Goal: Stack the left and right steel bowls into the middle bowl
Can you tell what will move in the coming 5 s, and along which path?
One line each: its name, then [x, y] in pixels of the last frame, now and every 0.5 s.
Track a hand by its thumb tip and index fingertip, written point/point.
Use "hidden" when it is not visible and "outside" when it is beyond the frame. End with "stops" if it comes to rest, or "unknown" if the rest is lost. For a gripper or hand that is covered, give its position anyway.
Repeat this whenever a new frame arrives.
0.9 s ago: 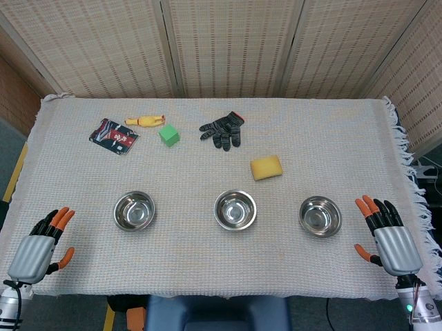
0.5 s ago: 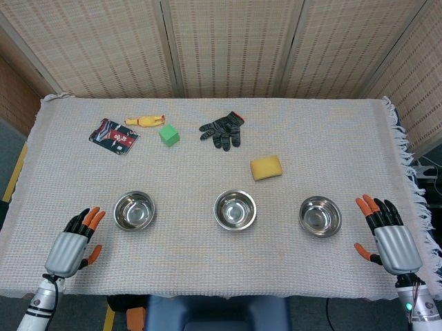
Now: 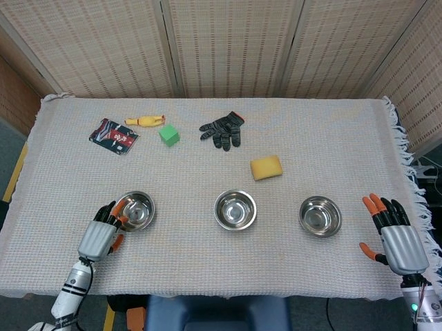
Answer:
steel bowl: [134, 211] [135, 207] [173, 198] [218, 204] [230, 207] [237, 208] stops
steel bowl: [320, 217] [320, 217] [320, 217] [320, 217] [320, 217] [320, 217] [320, 217] [315, 214] [285, 204] [245, 201] [236, 208]
left hand: [122, 235]/[127, 219] [133, 230]/[134, 213] [168, 221]/[171, 207] [209, 223]/[214, 210] [216, 224]/[226, 210] [193, 226]/[204, 207] [147, 226]/[157, 202] [139, 221]/[147, 202] [133, 219]/[140, 201] [123, 216]/[130, 198] [120, 219]/[127, 199]
right hand: [360, 244]/[363, 198] [361, 245]/[364, 199] [361, 246]/[364, 199] [367, 244]/[372, 197] [367, 245]/[371, 199] [352, 248]/[351, 206] [329, 246]/[322, 221] [322, 235]/[319, 224] [298, 220]/[297, 209] [261, 217]/[257, 201] [263, 231]/[249, 196]

